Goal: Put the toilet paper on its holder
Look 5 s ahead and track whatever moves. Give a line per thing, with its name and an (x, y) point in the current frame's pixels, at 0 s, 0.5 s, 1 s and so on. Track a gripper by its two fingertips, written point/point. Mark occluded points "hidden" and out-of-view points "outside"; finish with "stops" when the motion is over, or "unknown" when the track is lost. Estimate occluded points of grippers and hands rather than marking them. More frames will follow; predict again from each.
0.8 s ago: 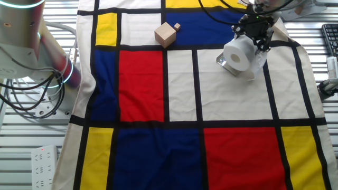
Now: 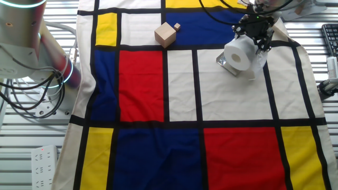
white toilet paper roll: (241, 53) (242, 52) (243, 50) (245, 49) (246, 48) stops
gripper: (237, 40)/(256, 53) (239, 39)/(258, 52) (240, 37)/(259, 50) (241, 37)/(260, 49) (242, 36)/(261, 48) (244, 34)/(263, 47) (245, 34)/(263, 46) (245, 34)/(264, 46) (245, 35)/(264, 46) (243, 34)/(267, 47) (244, 34)/(268, 47)

